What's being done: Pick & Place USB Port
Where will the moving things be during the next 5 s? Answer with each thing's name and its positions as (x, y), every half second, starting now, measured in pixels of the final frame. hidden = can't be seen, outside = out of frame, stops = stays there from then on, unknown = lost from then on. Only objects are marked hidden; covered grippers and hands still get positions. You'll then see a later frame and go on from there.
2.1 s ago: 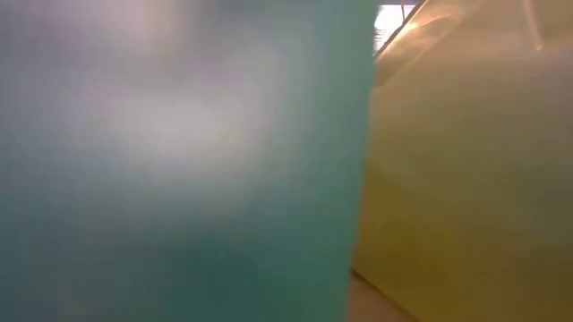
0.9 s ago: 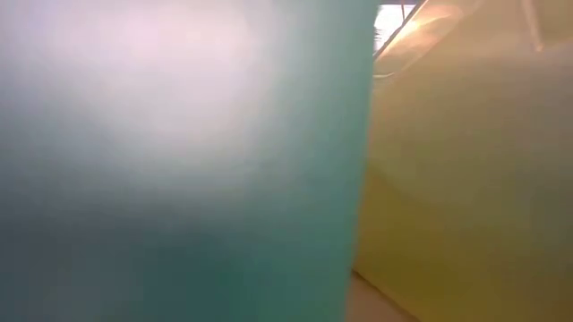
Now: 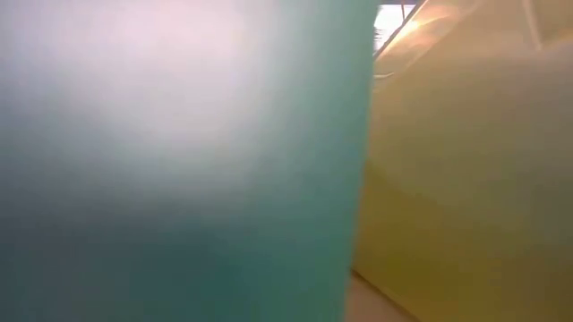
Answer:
translucent teal plastic bin: (182, 157) (182, 157) (133, 109) (172, 156) (172, 156) (172, 156) (172, 156) (172, 156) (172, 156) (172, 156) (178, 156)

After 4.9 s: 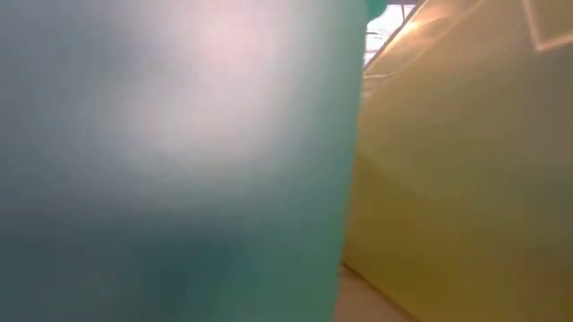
translucent yellow plastic bin: (457, 164) (457, 164) (457, 164) (457, 164) (449, 162) (437, 160) stops

